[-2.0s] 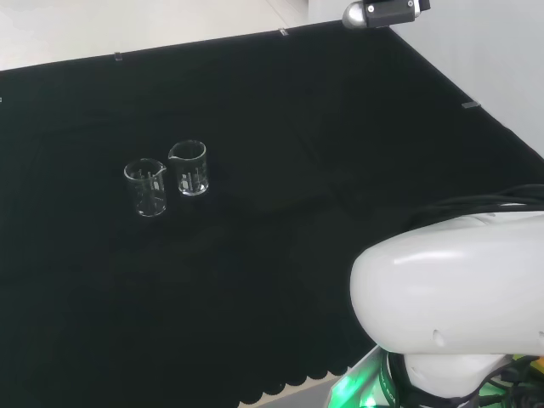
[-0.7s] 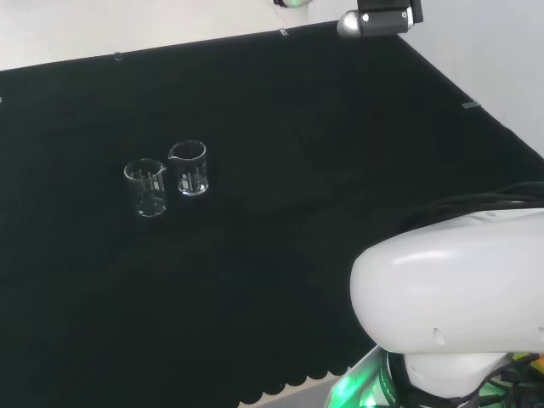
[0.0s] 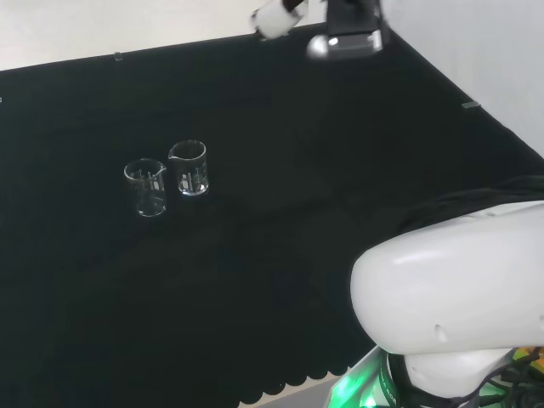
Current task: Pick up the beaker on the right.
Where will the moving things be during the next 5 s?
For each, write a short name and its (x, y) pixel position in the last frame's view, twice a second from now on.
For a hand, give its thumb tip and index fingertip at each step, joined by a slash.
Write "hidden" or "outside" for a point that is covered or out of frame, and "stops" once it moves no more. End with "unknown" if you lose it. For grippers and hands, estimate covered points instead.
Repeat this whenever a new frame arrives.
black and white robot hand: (253, 19)/(272, 0) (206, 54)/(226, 3) (212, 57)/(232, 12) (236, 62)/(251, 19) (244, 82)/(253, 40) (241, 92)/(248, 49) (234, 104)/(239, 63) (230, 119)/(231, 79) (225, 133)/(223, 93) (217, 141)/(212, 102) (210, 153)/(202, 115)

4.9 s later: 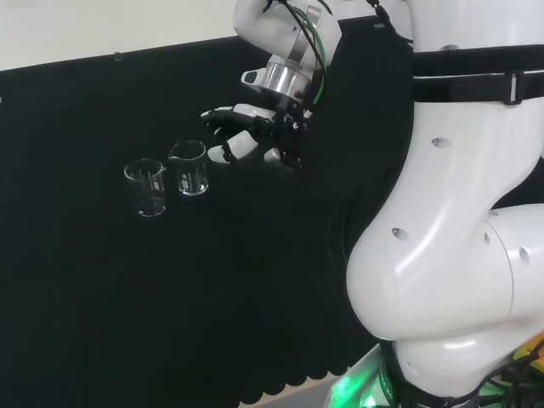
black and white robot hand: (210, 153)/(202, 116) (212, 152)/(203, 113) (211, 153)/(202, 114) (209, 157)/(198, 122) (206, 161)/(194, 129) (201, 163)/(189, 130) (200, 162)/(188, 131) (202, 160)/(190, 129) (198, 163)/(186, 130) (195, 166)/(182, 130) (191, 167)/(178, 132)

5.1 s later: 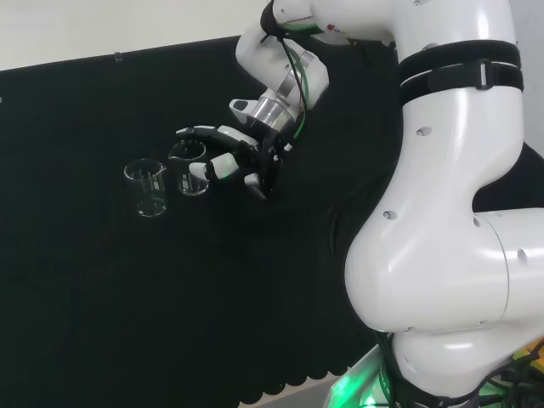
black and white robot hand: (190, 167)/(178, 133) (190, 167)/(176, 135) (188, 171)/(173, 139) (184, 171)/(169, 138) (186, 170)/(170, 139) (182, 173)/(166, 143) (178, 175)/(164, 147) (178, 175)/(167, 152) (173, 178)/(168, 155) (173, 177)/(174, 153) (178, 168)/(180, 143)

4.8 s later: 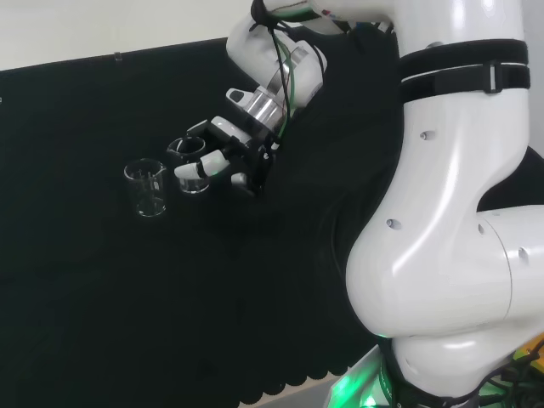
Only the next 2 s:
clear glass beaker: (190, 165) (195, 154) (201, 143) (200, 141) (190, 142)
black and white robot hand: (176, 172)/(178, 147) (182, 162)/(182, 137) (188, 153)/(186, 127) (187, 153)/(184, 126) (178, 157)/(173, 128)

